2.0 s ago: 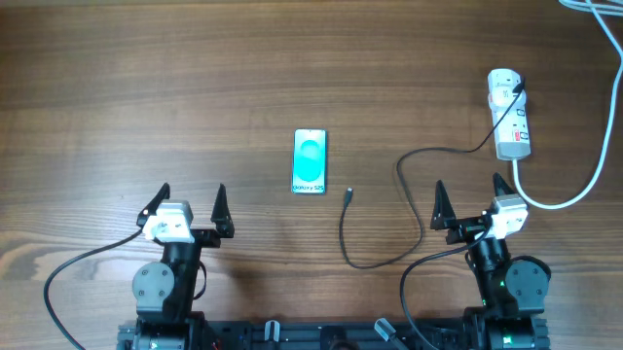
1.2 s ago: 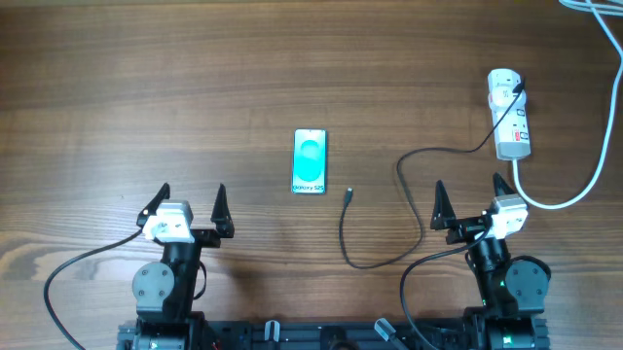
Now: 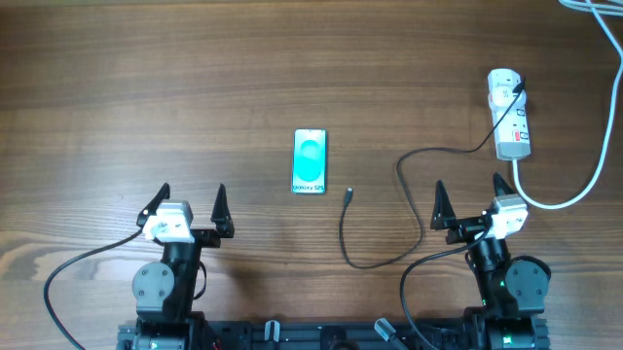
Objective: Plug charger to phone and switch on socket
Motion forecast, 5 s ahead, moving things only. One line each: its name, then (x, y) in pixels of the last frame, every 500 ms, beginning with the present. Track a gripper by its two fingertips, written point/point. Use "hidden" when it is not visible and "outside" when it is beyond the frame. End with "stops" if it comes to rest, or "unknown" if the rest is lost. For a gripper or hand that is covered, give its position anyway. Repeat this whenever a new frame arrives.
robot's left gripper: (169, 185)/(221, 187) (190, 170)/(242, 191) (162, 175)/(221, 210) (191, 102)/(241, 106) (233, 112)/(288, 103) (270, 129)/(320, 126) (281, 128)/(330, 126) (286, 138)/(333, 136) (288, 147)/(334, 147) (287, 163)/(330, 163) (289, 159)/(330, 159)

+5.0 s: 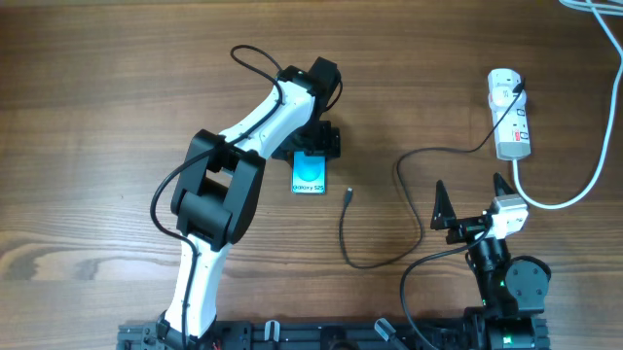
blue-screen Galaxy phone: (310, 161) (311, 162) (311, 168) (315, 140) (318, 115) (310, 103) (307, 98) (307, 98) (307, 98) (307, 97) hidden
robot's left gripper: (289, 159)/(330, 159) (298, 160)/(331, 161) (296, 166)/(325, 166) (308, 163)/(334, 147) (317, 119)/(322, 85) (312, 112)/(314, 76) (304, 108)/(305, 72) (304, 108)/(305, 72) (304, 107)/(304, 71) (304, 107)/(304, 71) (314, 112)/(317, 76)
robot's right gripper: (440, 182)/(493, 175) (440, 182)/(493, 175) (440, 182)/(493, 175) (440, 182)/(493, 175) (440, 182)/(493, 175) (440, 182)/(493, 175) (440, 182)/(493, 175) (425, 188)/(464, 177) (413, 197)/(449, 175) (377, 172)/(405, 153) (284, 123)/(343, 110)

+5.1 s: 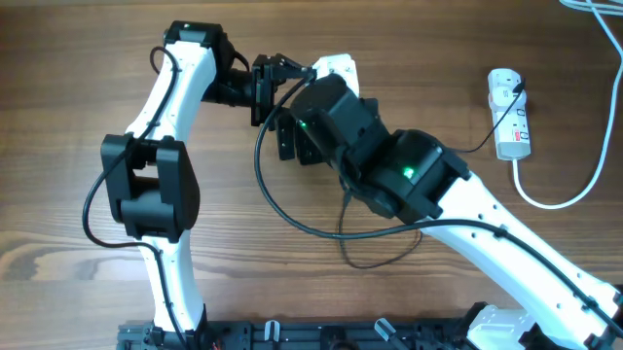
blue-screen Galaxy phone: hidden hidden hidden hidden hidden hidden hidden hidden (287, 97) (253, 115) (241, 122)
robot's left gripper: (315, 113)/(318, 77) (315, 113)/(318, 77) (315, 113)/(318, 77) (315, 113)/(318, 77) (316, 120)/(319, 65) (317, 109)/(319, 76) (318, 98)/(318, 88) (318, 93)/(318, 93) (278, 99)/(278, 99) (242, 122)/(242, 121) (240, 122)/(240, 122)
robot's right gripper: (285, 116)/(345, 107) (300, 102)/(343, 99) (301, 99)/(327, 98) (309, 98)/(321, 97) (317, 94)/(318, 94) (328, 97)/(329, 99) (329, 97)/(329, 98) (319, 72)/(340, 116) (362, 109)/(419, 128) (353, 179)/(382, 184) (341, 203)/(359, 205)

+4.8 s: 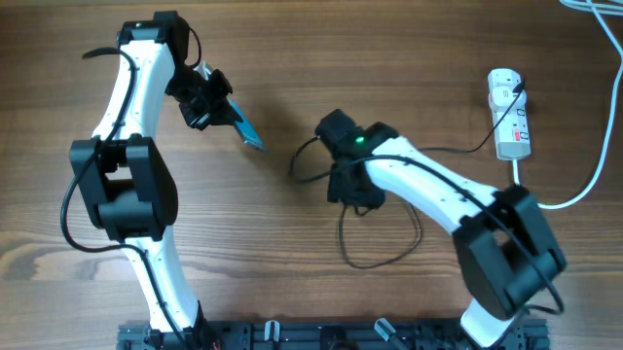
blue-screen Galaxy phone: (241, 122) (241, 122) (241, 122) (255, 114) (294, 100) (314, 88) (313, 89) (321, 94) stops
black charger cable: (410, 194) (410, 194) (410, 194) (411, 194) (408, 187) (400, 180) (397, 178) stops
robot's left gripper: (240, 122)/(240, 122) (240, 122)/(240, 122) (240, 123)/(240, 123) (240, 123)/(241, 122) (294, 98)/(294, 97) (312, 88)/(312, 88) (311, 88)/(311, 88) (317, 93)/(317, 93) (320, 95)/(321, 95) stops
robot's right gripper: (341, 197)/(364, 201) (343, 205)/(356, 207) (346, 206)/(351, 207) (347, 207)/(348, 207) (332, 186)/(332, 186) (316, 182)/(316, 182) (312, 176)/(312, 176) (319, 170)/(320, 170) stops

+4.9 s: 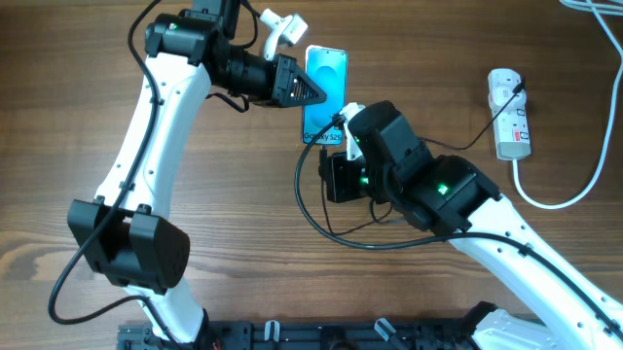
blue-screen Galaxy phone: (325, 95) (326, 96) (328, 97) (329, 97) (328, 96) (328, 96) (328, 95) (326, 96) (322, 99) (318, 106) (314, 123)
robot's left gripper: (323, 97)/(323, 97) (323, 97)/(323, 97) (328, 98)/(328, 98) (327, 98)/(327, 98) (327, 97)/(328, 97) (327, 99)/(327, 99) (327, 98)/(327, 98) (325, 95)/(325, 95) (325, 97)/(325, 97) (316, 108)/(316, 108) (313, 121)/(313, 121)
robot's right gripper: (323, 170)/(324, 170) (324, 170)/(325, 170) (323, 170)/(323, 170) (324, 171)/(325, 170) (322, 168)/(323, 168) (326, 170)/(326, 170) (323, 166)/(324, 166) (323, 161)/(325, 161) (315, 153)/(338, 148) (356, 157)/(407, 162) (372, 171)/(423, 179)

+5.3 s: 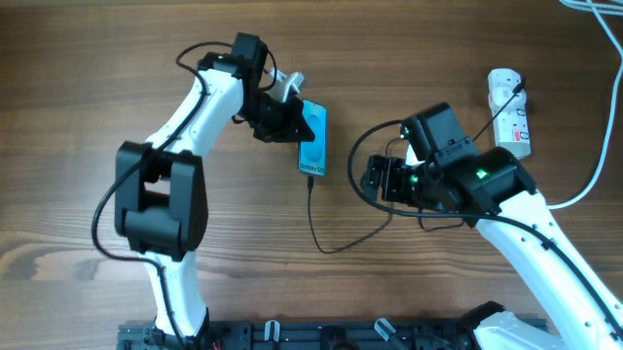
blue-screen Galaxy phone: (312, 138) (311, 148) (307, 152) stops
robot's left gripper: (312, 139)/(313, 139) (311, 149)/(311, 149) (310, 152)/(313, 152) (294, 157)/(312, 154) (239, 140)/(281, 131) (195, 105)/(247, 88) stops
robot's right gripper: (362, 183)/(411, 191) (355, 185)/(401, 195) (355, 185)/(401, 195) (355, 187)/(402, 196) (373, 191)/(422, 201) (538, 91)/(582, 127) (545, 99)/(587, 126) (538, 105)/(576, 133) (526, 110)/(562, 137) (526, 110)/(560, 138) (521, 111)/(555, 139)

